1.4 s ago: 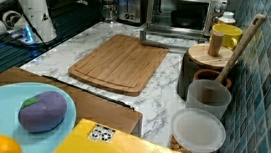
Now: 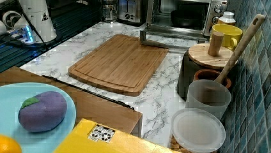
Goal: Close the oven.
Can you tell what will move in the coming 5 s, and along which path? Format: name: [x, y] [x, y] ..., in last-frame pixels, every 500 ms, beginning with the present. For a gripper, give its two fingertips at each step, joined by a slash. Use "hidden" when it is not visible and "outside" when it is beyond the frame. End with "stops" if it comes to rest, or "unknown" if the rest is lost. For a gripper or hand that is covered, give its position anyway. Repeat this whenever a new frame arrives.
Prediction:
glass toaster oven door: [174, 37] [174, 37] [174, 37] [174, 37] [174, 37] [174, 37] [174, 37] [174, 37] [174, 31] [176, 23] [178, 17]
robot gripper: outside [165, 20]/[166, 16] [167, 30]/[168, 26] [169, 39]/[170, 36] [169, 42]/[171, 39] [170, 42]/[171, 39] [170, 42]/[171, 40] [170, 42]/[171, 39] [172, 34]/[173, 32] [173, 27]/[175, 24] outside

